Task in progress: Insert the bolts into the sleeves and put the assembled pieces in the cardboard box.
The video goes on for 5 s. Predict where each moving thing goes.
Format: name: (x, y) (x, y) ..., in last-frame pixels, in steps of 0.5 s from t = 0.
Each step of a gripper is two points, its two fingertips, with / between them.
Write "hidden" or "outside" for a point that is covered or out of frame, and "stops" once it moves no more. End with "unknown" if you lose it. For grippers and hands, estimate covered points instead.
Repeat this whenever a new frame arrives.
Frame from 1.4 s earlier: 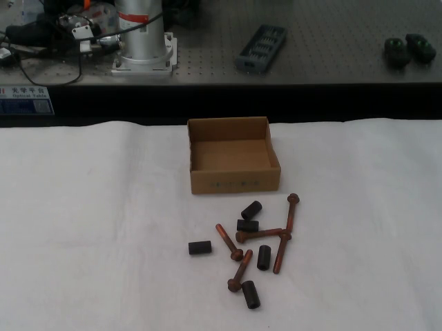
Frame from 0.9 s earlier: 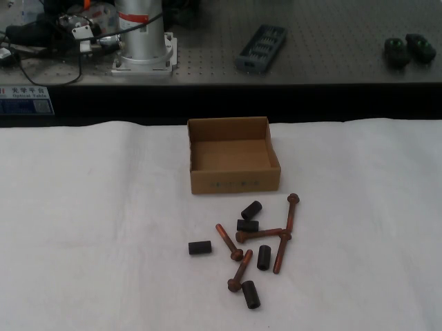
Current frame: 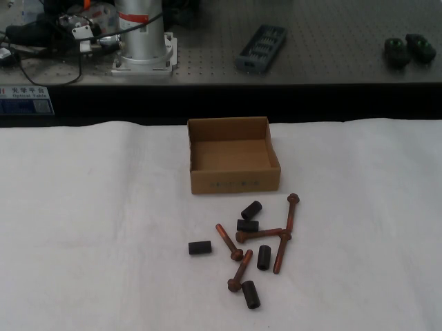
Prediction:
robot's left gripper: outside outside outside outside (15, 319)/(16, 319) (15, 316)/(15, 315) (14, 315)/(15, 315) (16, 314)/(16, 313) (14, 305)/(14, 305) stops
robot's right gripper: outside outside outside outside outside outside (382, 237)/(394, 245) (301, 202)/(313, 208) (293, 209)/(305, 215) (284, 203)/(296, 209) (286, 208)/(298, 214)

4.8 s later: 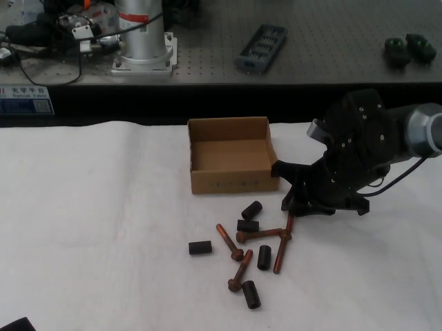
rusty bolt: (291, 212) (294, 212) (307, 212) (363, 255) (394, 257) (421, 272) (423, 269) stops
black sleeve: (200, 248) (200, 248) (200, 248) (200, 248) (200, 248) (200, 248) (200, 248) hidden hidden hidden (206, 232)
robot's left gripper: (14, 305)/(14, 305) (14, 305)/(14, 305) (16, 297)/(17, 297) (23, 274)/(23, 274) (108, 244)/(125, 252) (188, 192)/(200, 215) (209, 229)/(209, 254) (213, 209)/(214, 234) (216, 205)/(217, 230) (208, 196)/(209, 219) (203, 204)/(203, 215)
robot's right gripper: (286, 207)/(298, 212) (291, 211)/(294, 212) (307, 207)/(310, 208) (361, 250)/(365, 251) (389, 250)/(393, 251) (418, 262)/(422, 262) stops

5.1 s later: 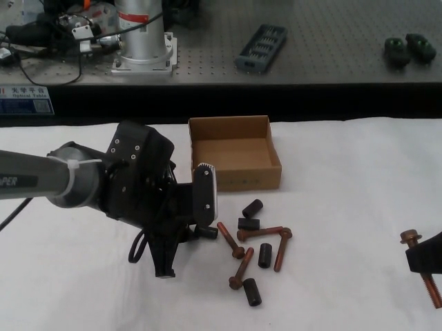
rusty bolt: (423, 268) (423, 268) (423, 268) (423, 268) (408, 248) (358, 177) (267, 135) (238, 131) (233, 126) (235, 123) (234, 105)
black sleeve: (207, 232) (207, 232) (207, 233) (209, 237) (196, 202) (187, 206) (198, 210) (210, 191) (217, 188) (218, 178) (218, 177)
robot's left gripper: (203, 204)/(204, 215) (207, 200)/(208, 220) (212, 206)/(212, 225) (212, 213)/(212, 223) (213, 186)/(215, 197) (180, 177)/(187, 186) (184, 191)/(192, 197) (197, 165)/(204, 170) (201, 171)/(208, 177) (202, 163)/(208, 169) (202, 162)/(208, 168)
robot's right gripper: (418, 260)/(422, 260) (418, 260)/(422, 260) (418, 260)/(422, 260) (418, 260)/(422, 260) (416, 260)/(420, 259) (360, 158)/(363, 160) (267, 126)/(269, 130) (234, 121)/(235, 125) (233, 116)/(235, 119) (234, 113)/(236, 116) (234, 95)/(235, 98)

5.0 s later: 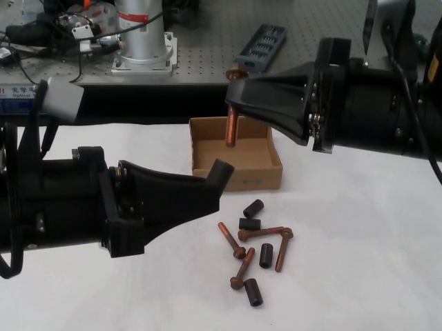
rusty bolt: (234, 105) (233, 105) (233, 105) (225, 108) (227, 97) (223, 97) (216, 105) (217, 118) (219, 126) (219, 121) (218, 111)
black sleeve: (218, 177) (218, 171) (218, 164) (217, 163) (215, 147) (213, 139) (209, 133) (210, 140) (213, 147) (212, 143) (210, 134)
robot's left gripper: (202, 162)/(208, 168) (201, 160)/(207, 166) (201, 149)/(207, 154) (200, 146)/(206, 151) (195, 131)/(202, 135) (193, 121)/(200, 125) (188, 114)/(196, 117) (190, 124)/(197, 126) (189, 127)/(197, 129) (190, 128)/(197, 131) (186, 99)/(193, 103)
robot's right gripper: (234, 95)/(235, 98) (233, 94)/(234, 98) (233, 94)/(234, 98) (222, 101)/(223, 104) (226, 90)/(227, 94) (218, 84)/(220, 87) (219, 89)/(221, 91) (212, 124)/(214, 126) (205, 123)/(215, 134) (206, 127)/(217, 133) (203, 135)/(216, 137)

